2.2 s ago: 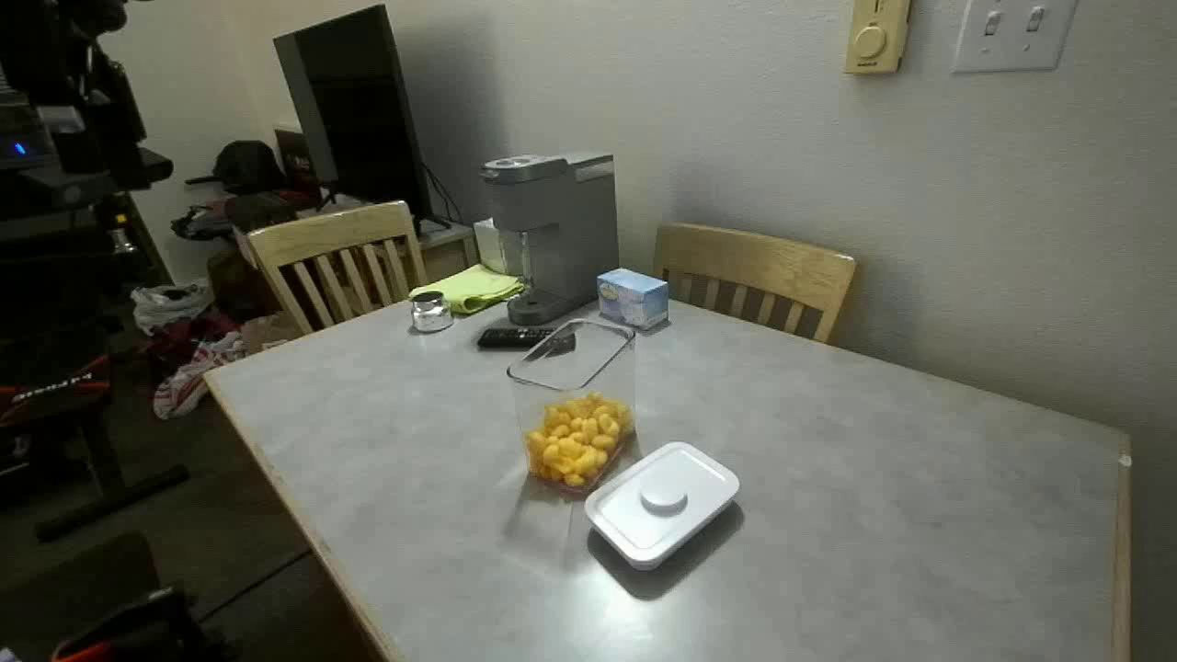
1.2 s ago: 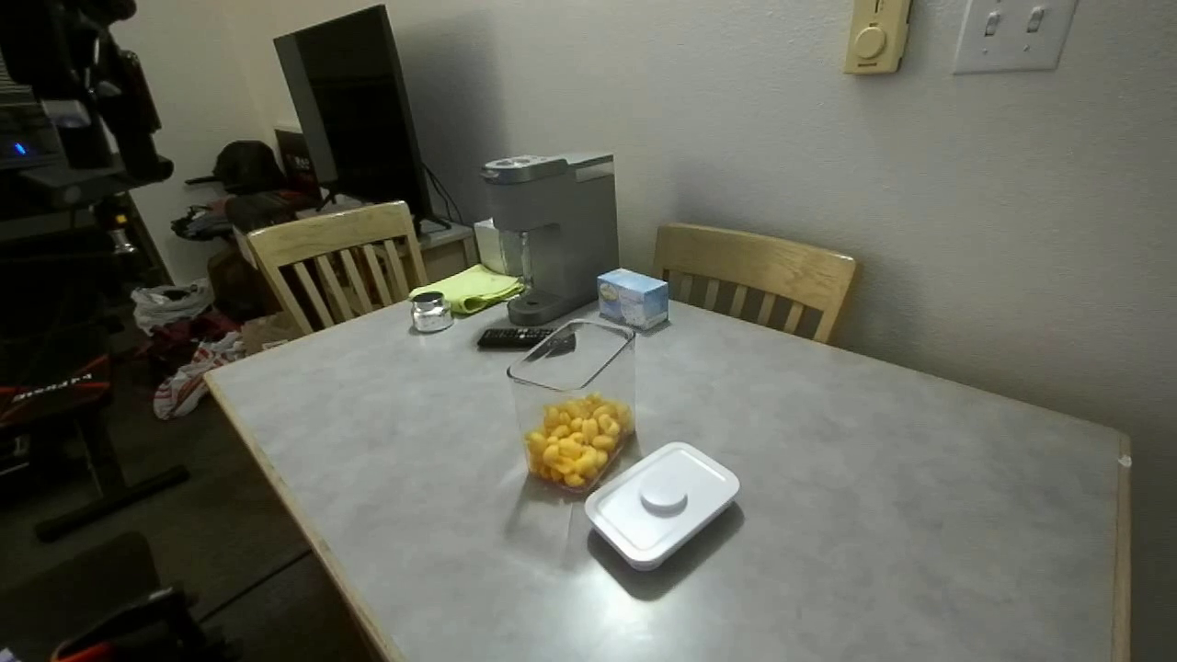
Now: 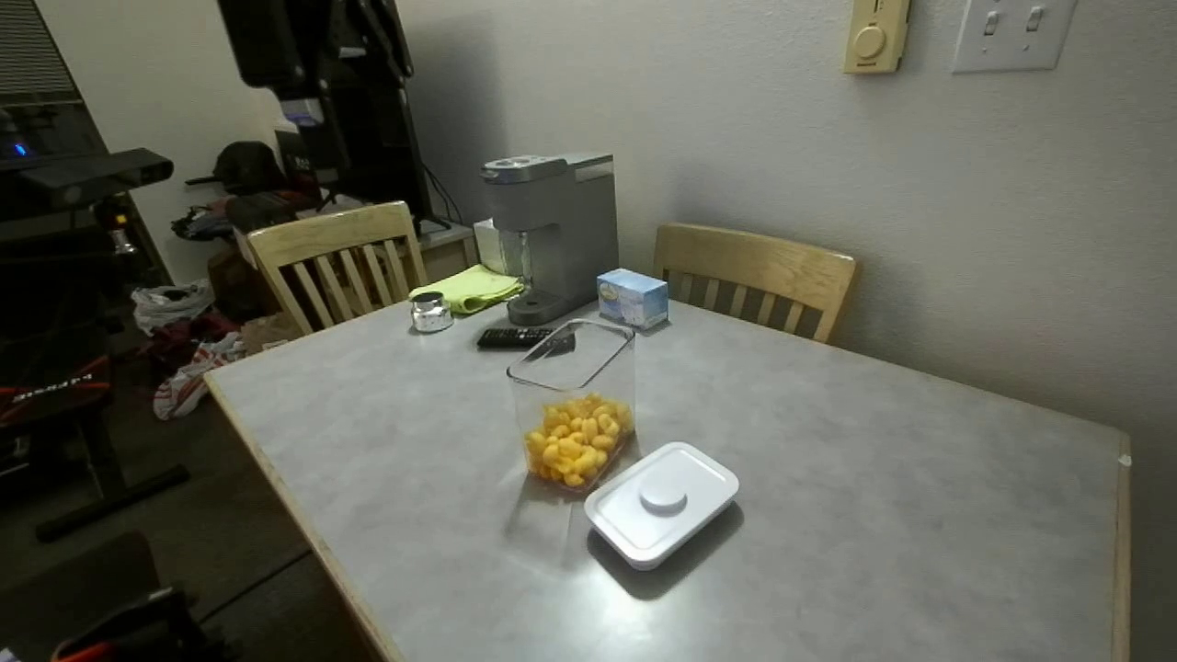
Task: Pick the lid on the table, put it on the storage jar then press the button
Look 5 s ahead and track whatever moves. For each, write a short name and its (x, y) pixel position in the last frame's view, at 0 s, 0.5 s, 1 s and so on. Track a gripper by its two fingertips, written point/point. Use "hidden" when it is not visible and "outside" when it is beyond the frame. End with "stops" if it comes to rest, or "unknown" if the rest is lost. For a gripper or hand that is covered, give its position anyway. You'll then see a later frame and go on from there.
gripper: (341, 162)/(399, 143) (409, 201)/(462, 184) (409, 195)/(460, 180) (506, 237)/(521, 211) (600, 321)/(582, 277) (652, 373)/(610, 324) (656, 363)/(612, 317) (680, 408)/(620, 362) (700, 448)/(633, 402) (708, 477)/(644, 430) (700, 486)/(639, 444)

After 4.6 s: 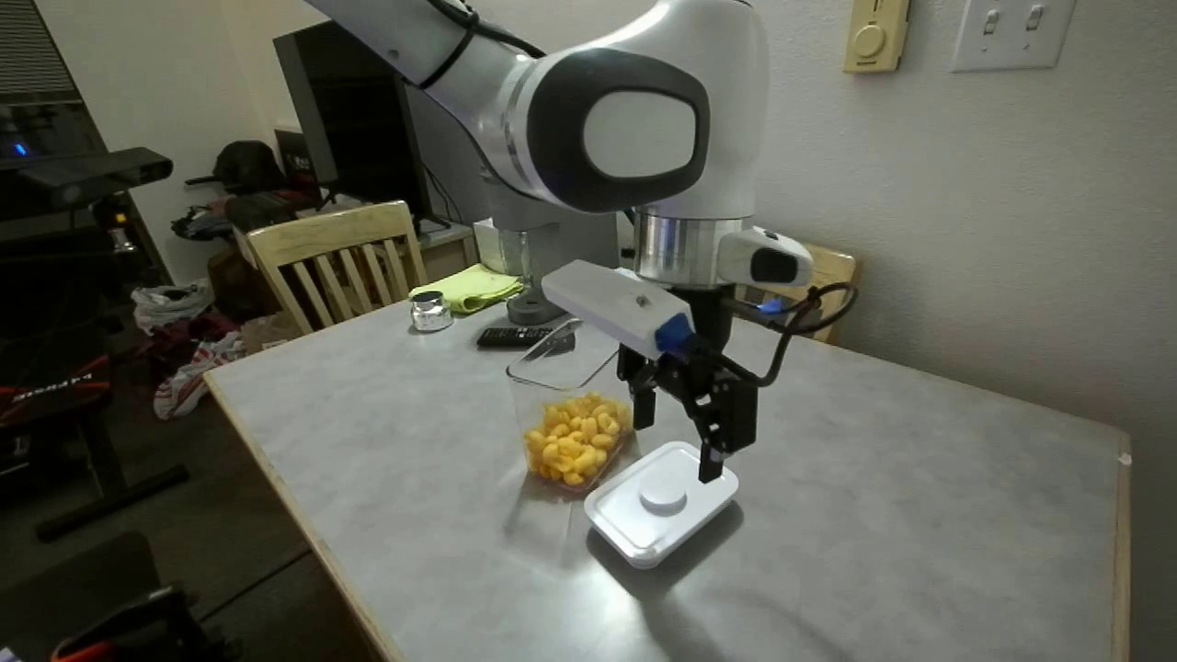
gripper: (708, 479)/(645, 432) (701, 489)/(640, 447) (713, 490)/(649, 447) (731, 484)/(667, 443) (721, 499)/(663, 458) (718, 501)/(661, 459) (714, 507)/(659, 463) (712, 506)/(658, 462) (705, 518)/(652, 471) (693, 508)/(642, 460) (670, 516)/(621, 465)

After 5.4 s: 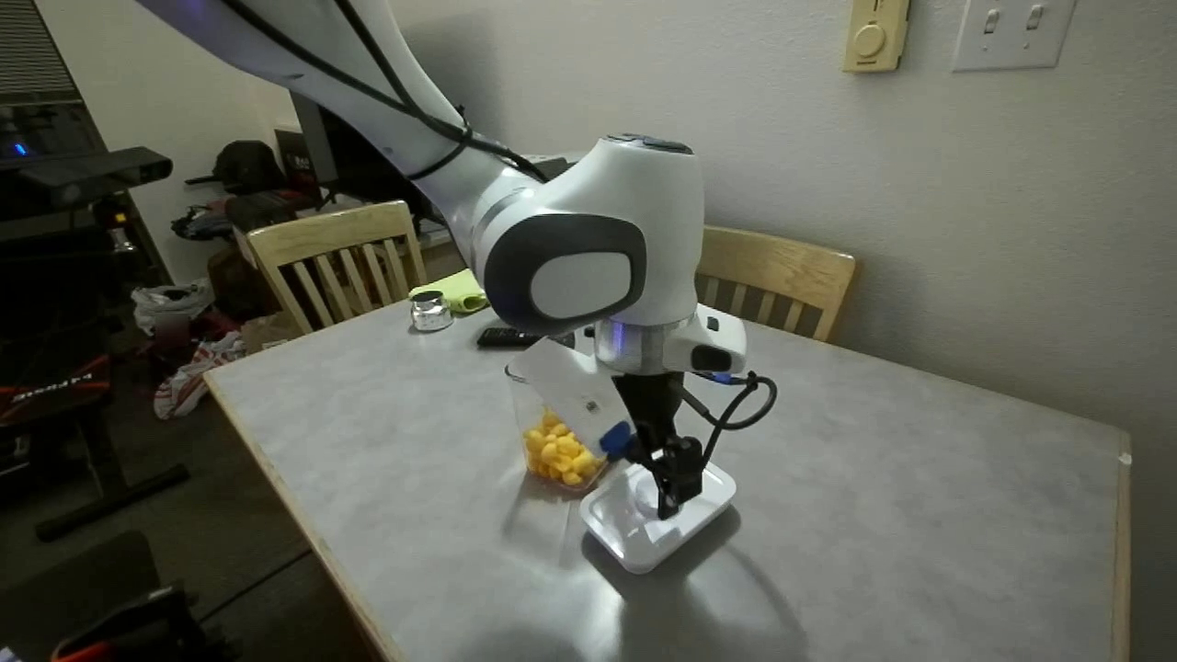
white lid with button: (658, 509) (658, 509) (658, 509) (658, 509) (661, 510) (665, 511) (668, 508) (671, 497) (673, 485) (675, 427) (680, 368)
gripper: (665, 514)/(616, 464) (686, 499)/(634, 454) (695, 523)/(642, 473) (696, 534)/(643, 482) (690, 525)/(638, 475) (686, 523)/(635, 475) (681, 515)/(651, 487) (682, 516)/(652, 488) (686, 496)/(655, 468) (690, 434)/(654, 410) (705, 370)/(660, 355)

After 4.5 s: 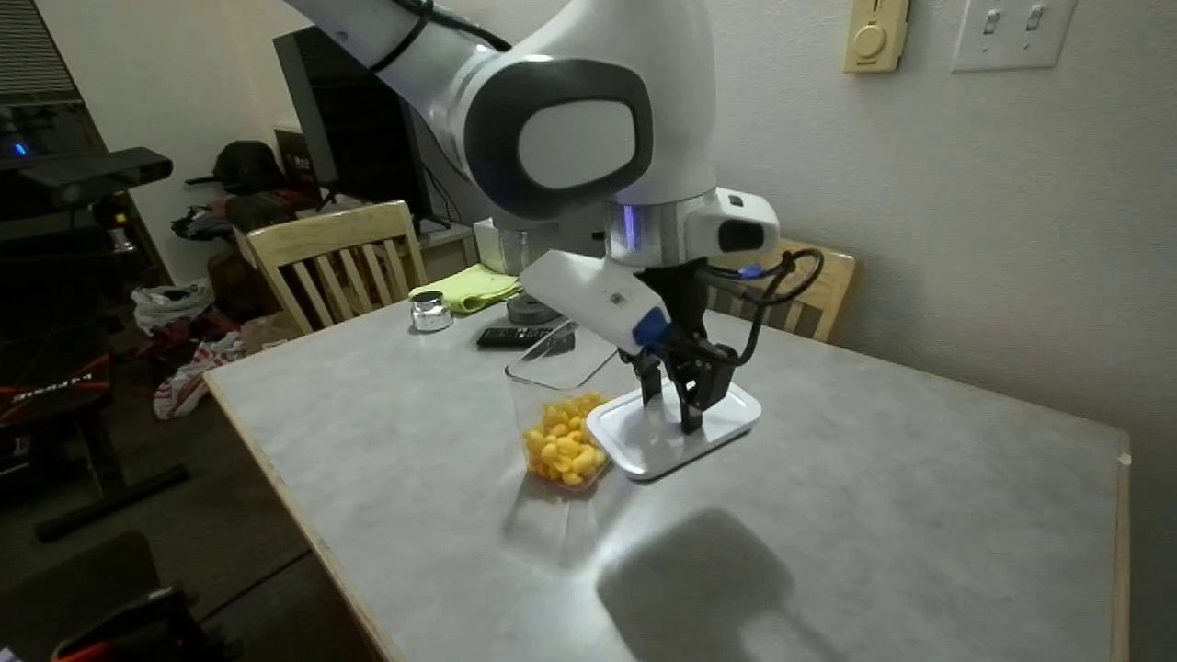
white lid with button: (675, 423) (680, 364) (671, 327) (647, 326) (624, 325) (617, 322) (612, 327) (592, 330) (575, 336) (572, 343) (572, 352)
gripper: (690, 429)/(655, 406) (706, 366)/(661, 352) (702, 317)/(651, 311) (676, 327)/(629, 322) (648, 321)/(604, 316) (643, 315)/(602, 310) (638, 322)/(599, 316) (612, 326)/(574, 320) (596, 331)/(558, 325) (594, 337)/(554, 333) (596, 345)/(555, 342)

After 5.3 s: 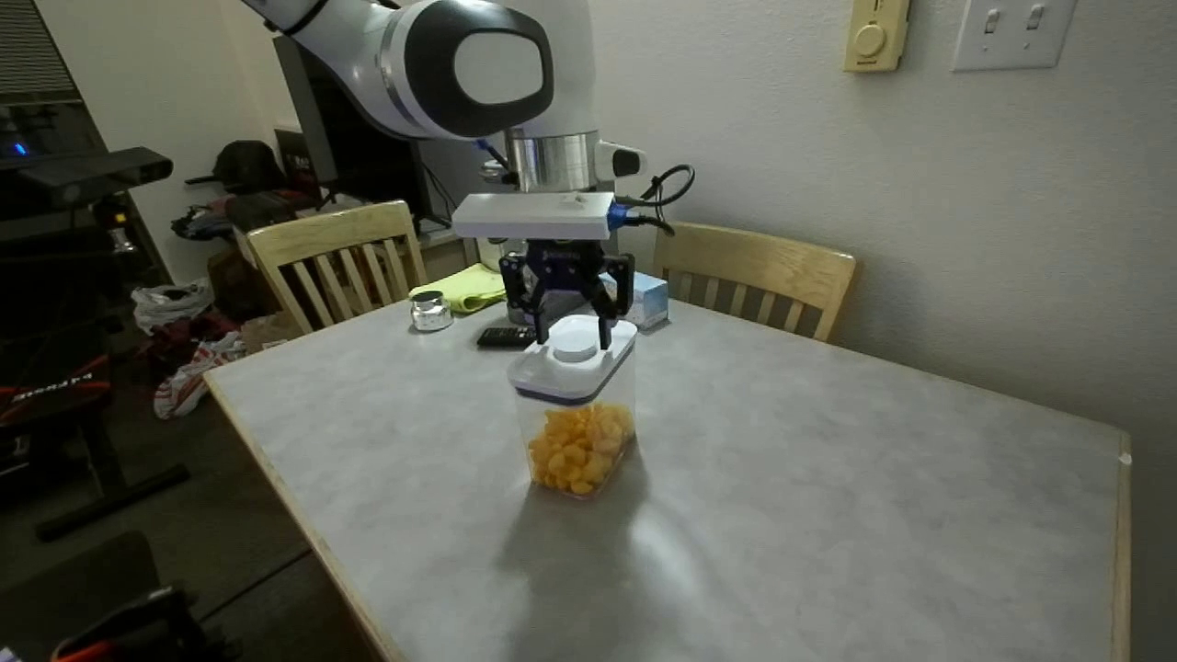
gripper: (603, 346)/(548, 343) (608, 342)/(543, 339) (593, 340)/(565, 338) (579, 342)/(578, 342) (579, 346)/(578, 346) (584, 355)/(583, 355) (586, 355)/(585, 355) (587, 350)/(586, 350) (584, 332)/(584, 332) (594, 329)/(572, 328) (596, 329)/(569, 327)

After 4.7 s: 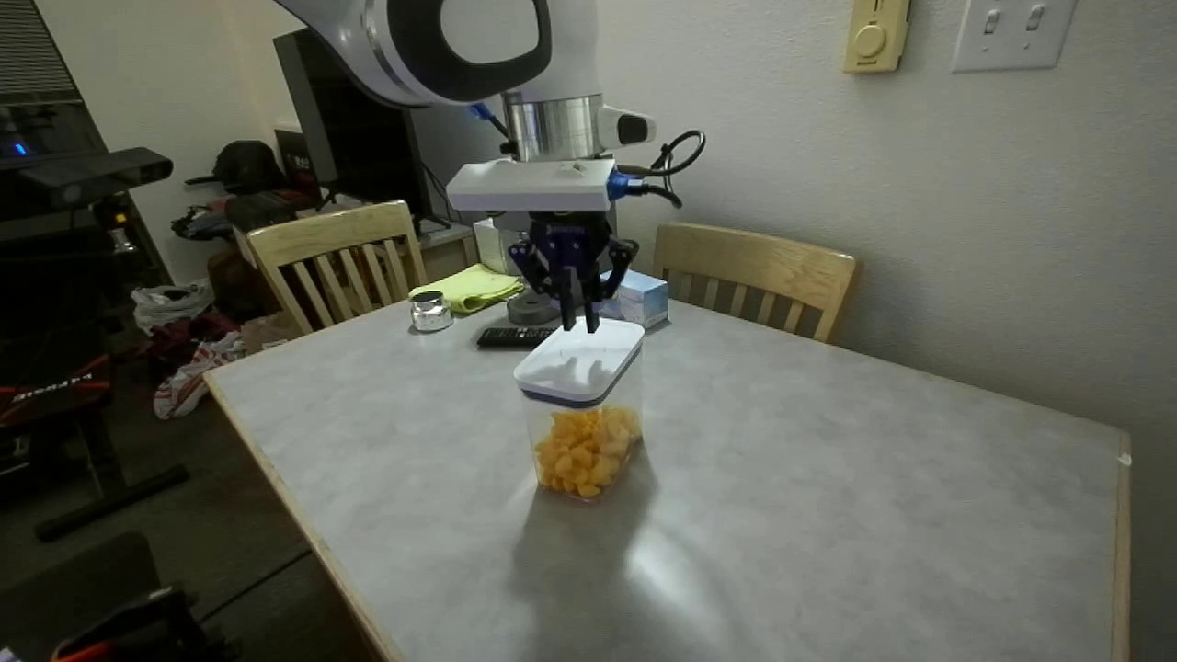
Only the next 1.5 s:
gripper: (594, 329)/(572, 328) (605, 325)/(559, 322) (618, 325)/(546, 319) (623, 326)/(551, 320)

